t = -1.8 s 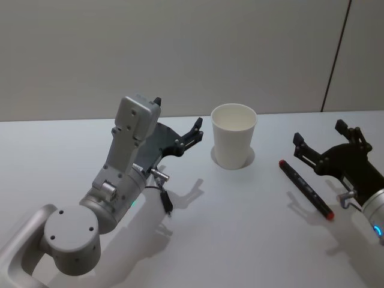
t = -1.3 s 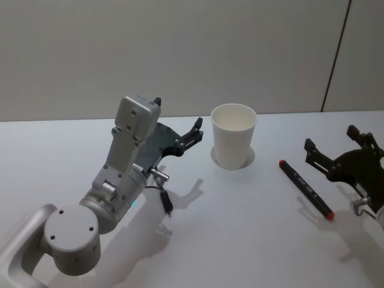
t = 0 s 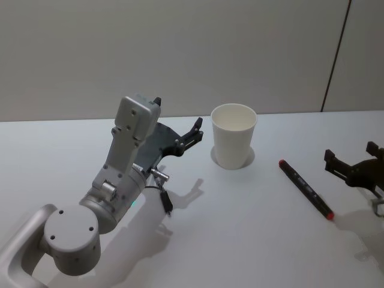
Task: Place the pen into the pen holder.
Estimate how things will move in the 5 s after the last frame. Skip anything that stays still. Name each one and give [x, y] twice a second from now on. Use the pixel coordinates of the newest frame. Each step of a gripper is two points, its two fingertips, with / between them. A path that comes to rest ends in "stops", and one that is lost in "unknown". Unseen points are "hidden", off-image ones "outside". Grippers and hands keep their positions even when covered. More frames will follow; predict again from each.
robot's right gripper: [327, 151]/[368, 143] [316, 155]/[355, 147] [304, 165]/[342, 155] [300, 174]/[337, 163] [290, 177]/[326, 166] [285, 182]/[321, 170] [282, 183]/[317, 172] [282, 183]/[310, 173] [282, 182]/[307, 174] [284, 180]/[306, 174] [290, 177]/[309, 172]

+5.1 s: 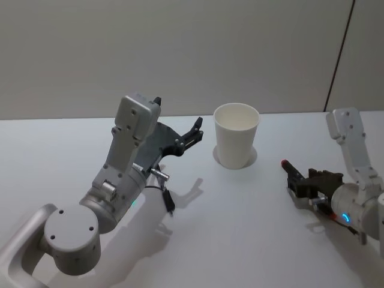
black marker with red ends: [309, 190] [309, 189] [309, 189] [308, 186] [304, 174] [299, 147] [293, 110] [282, 75] [258, 66] [236, 60] [227, 71]
robot's right gripper: [291, 176]/[309, 172] [292, 175]/[306, 171] [293, 174]/[302, 172] [293, 173]/[300, 171] [289, 158]/[296, 156] [285, 130]/[293, 127] [281, 93]/[289, 89] [270, 52]/[278, 48] [245, 33]/[253, 28] [223, 46]/[230, 41] [212, 58]/[219, 53]

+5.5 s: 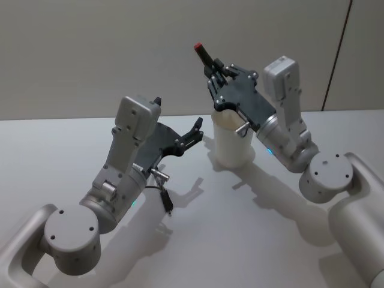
black marker with red ends: [218, 81] [222, 105] [227, 121] [228, 123] [231, 124] stops
robot's right gripper: [207, 66]/[214, 61] [204, 72]/[211, 67] [198, 77]/[215, 65] [191, 83]/[222, 61] [196, 76]/[230, 54] [222, 69]/[259, 49] [239, 70]/[278, 52] [262, 90]/[301, 75] [283, 114]/[323, 101] [295, 133]/[336, 120] [295, 133]/[336, 120]

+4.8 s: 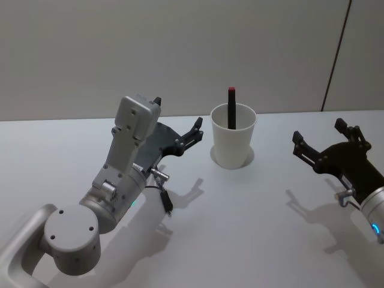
robot's left gripper: [159, 101]/[198, 121] [157, 103]/[196, 122] [142, 111]/[182, 129] [132, 120]/[173, 137] [134, 131]/[174, 146] [135, 146]/[175, 157] [136, 158]/[176, 166] [140, 167]/[178, 174] [139, 176]/[178, 181] [139, 178]/[177, 182] [143, 176]/[181, 181]

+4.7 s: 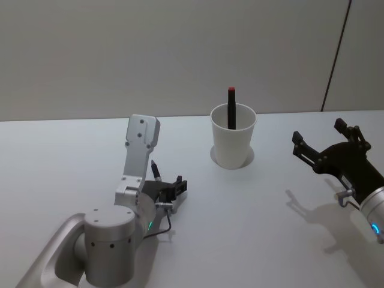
black pen with silver tip: [161, 188] [161, 188] [161, 188] [161, 188] [161, 188] [161, 188] [162, 188] [162, 185] [156, 174] [151, 164] [145, 148]
robot's left gripper: [140, 177]/[178, 181] [144, 176]/[182, 181] [141, 181]/[179, 183] [142, 185]/[180, 185] [147, 186]/[177, 186] [149, 186]/[175, 187] [152, 185]/[174, 186] [158, 186]/[165, 186] [155, 185]/[160, 185] [148, 166]/[154, 167] [132, 140]/[138, 140]

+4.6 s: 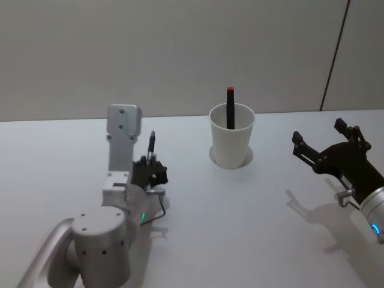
black pen with silver tip: [149, 161] [144, 144] [139, 127] [147, 119] [177, 125] [213, 146] [232, 159] [246, 160] [254, 161] [262, 161] [264, 162]
robot's left gripper: [146, 161]/[152, 162] [129, 135]/[135, 135] [124, 121]/[130, 121] [141, 117]/[146, 118] [172, 122]/[177, 125] [209, 142]/[213, 146] [232, 157]/[236, 162] [243, 157]/[248, 162] [254, 156]/[258, 162] [260, 158]/[264, 163] [262, 159]/[266, 164]

